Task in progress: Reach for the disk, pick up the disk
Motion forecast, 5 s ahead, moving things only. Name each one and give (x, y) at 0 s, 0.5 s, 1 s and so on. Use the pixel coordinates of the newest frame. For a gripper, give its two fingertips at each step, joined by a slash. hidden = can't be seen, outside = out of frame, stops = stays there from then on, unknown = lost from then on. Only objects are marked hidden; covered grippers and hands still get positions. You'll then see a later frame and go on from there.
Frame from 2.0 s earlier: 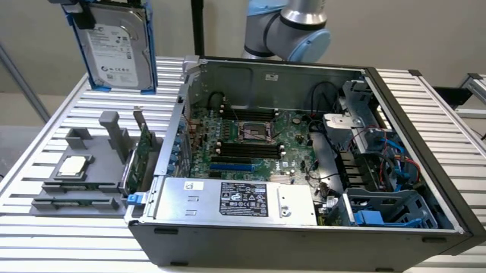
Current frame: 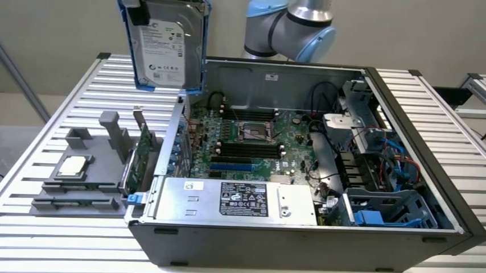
hard drive in blue caddy: (167, 46) (179, 49) (192, 53) (203, 57) (213, 61) (225, 64) (240, 68) (257, 71) (273, 74) (289, 78) (305, 83)
black gripper: (141, 24)/(143, 19) (152, 29)/(154, 23) (164, 33)/(166, 27) (176, 38)/(177, 32) (187, 42)/(188, 36) (202, 47)/(203, 40) (217, 50)/(218, 44) (234, 54)/(235, 47) (251, 58)/(251, 51) (267, 62)/(267, 55) (285, 67)/(284, 59)

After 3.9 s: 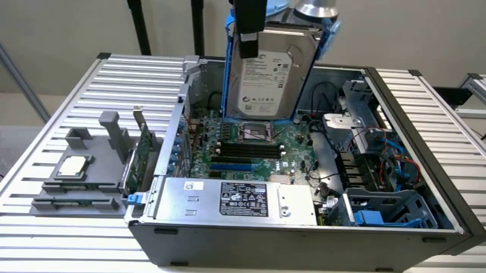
hard drive in blue caddy: (270, 74) (286, 77) (302, 82) (320, 87) (338, 92) (357, 97) (374, 101) (390, 108) (406, 114) (420, 120) (430, 128)
black gripper: (248, 58)/(248, 50) (264, 61)/(263, 54) (281, 66)/(280, 58) (301, 71)/(300, 64) (321, 77)/(319, 69) (341, 82)/(339, 75) (361, 88)/(357, 81) (378, 95)/(374, 87) (395, 102)/(390, 94) (411, 108)/(406, 99) (424, 115)/(418, 107)

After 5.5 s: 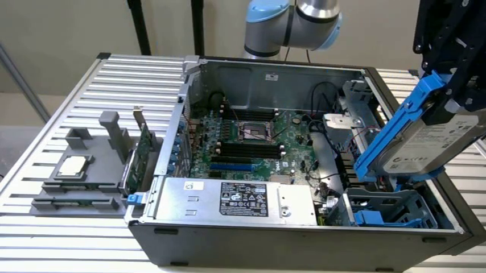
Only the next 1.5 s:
hard drive in blue caddy: (439, 136) (442, 142) (445, 148) (447, 152)
black gripper: (434, 124)/(428, 115) (436, 131)/(430, 122) (437, 138)/(431, 129) (438, 143)/(432, 134)

